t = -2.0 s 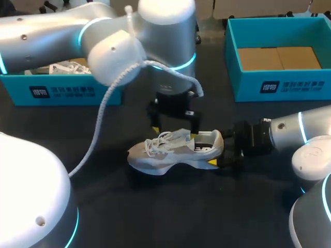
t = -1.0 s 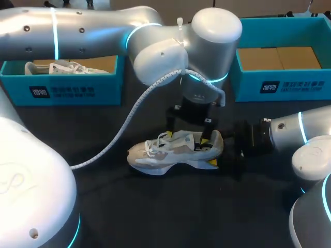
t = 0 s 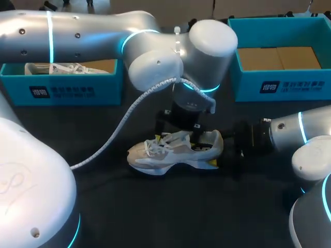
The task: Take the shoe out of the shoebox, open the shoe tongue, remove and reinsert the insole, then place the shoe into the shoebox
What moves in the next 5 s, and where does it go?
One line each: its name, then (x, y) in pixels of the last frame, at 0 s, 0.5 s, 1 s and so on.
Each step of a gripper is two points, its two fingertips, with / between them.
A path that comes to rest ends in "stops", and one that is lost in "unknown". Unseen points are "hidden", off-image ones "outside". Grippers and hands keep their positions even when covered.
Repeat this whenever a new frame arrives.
robot's left gripper: (160, 138)/(187, 144) (158, 135)/(179, 139) (165, 137)/(167, 137) (152, 134)/(153, 135) (139, 140)/(140, 140) (133, 147)/(135, 147) (123, 143)/(145, 146) (128, 135)/(155, 140) (146, 118)/(169, 128) (160, 111)/(172, 124) (175, 125)/(175, 126)

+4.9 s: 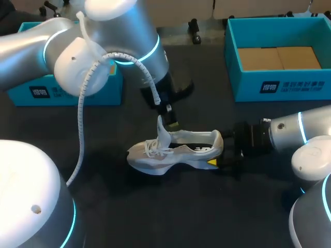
robot's left gripper: (173, 122)/(174, 125) (182, 135)/(182, 136) (191, 140)/(191, 141) (192, 140)/(192, 141) (190, 141)/(190, 142) (194, 149)/(194, 149) (192, 155)/(192, 156) (192, 153)/(191, 161) (193, 149)/(190, 163) (190, 153)/(189, 160) (188, 154)/(187, 155)

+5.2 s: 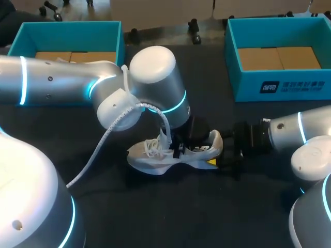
blue and black insole: (177, 152) (177, 149) (177, 147) (178, 145) (182, 144) (187, 143) (190, 143) stops
robot's left gripper: (187, 152)/(187, 153) (185, 148)/(185, 149) (182, 143)/(182, 143) (184, 141)/(184, 141) (193, 138)/(193, 139) (199, 137)/(199, 138) (201, 129)/(199, 141) (199, 128)/(195, 154) (202, 129)/(201, 150) (205, 132)/(206, 149) (206, 132)/(207, 148)

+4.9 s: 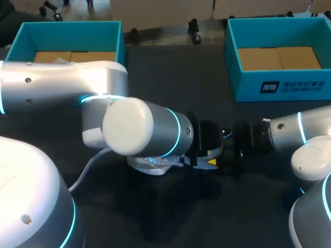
blue and black insole: (190, 143) (190, 143) (190, 143) (192, 140) (201, 135) (209, 129) (216, 120) (226, 105) (234, 87) (239, 70) (241, 62)
robot's left gripper: (206, 133)/(207, 149) (206, 133)/(208, 146) (207, 136)/(208, 144) (208, 138)/(209, 139) (215, 129)/(215, 130) (225, 119)/(225, 121) (233, 112)/(233, 114) (247, 93)/(247, 94) (249, 72)/(250, 73) (254, 51)/(255, 52) (252, 39)/(252, 39)

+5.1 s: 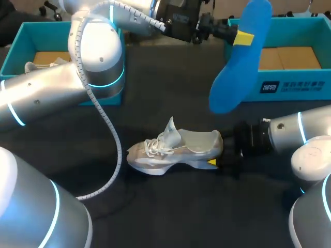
blue and black insole: (241, 60) (243, 60) (245, 59) (242, 56) (239, 63) (227, 68) (210, 76) (198, 83) (194, 87) stops
robot's left gripper: (252, 39)/(252, 40) (252, 40)/(252, 41) (255, 35)/(255, 36) (250, 24)/(251, 24) (246, 30)/(247, 29) (235, 33)/(236, 32) (215, 42)/(215, 42) (201, 47)/(200, 46) (197, 51)/(197, 50) stops
robot's right gripper: (208, 162)/(208, 143) (208, 162)/(208, 143) (208, 162)/(208, 143) (208, 162)/(208, 143) (208, 162)/(208, 143) (208, 162)/(208, 143) (208, 162)/(208, 143) (208, 162)/(208, 143) (208, 162)/(208, 143) (207, 161)/(209, 138) (209, 156)/(212, 133)

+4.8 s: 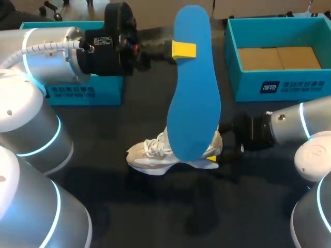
robot's right gripper: (209, 159)/(211, 136) (211, 152)/(214, 128) (216, 146)/(217, 122) (218, 143)/(221, 119) (218, 138)/(222, 114) (213, 135)/(218, 112) (213, 136)/(217, 113) (209, 138)/(209, 115) (206, 141)/(206, 119) (203, 140)/(204, 117) (195, 142)/(195, 121)

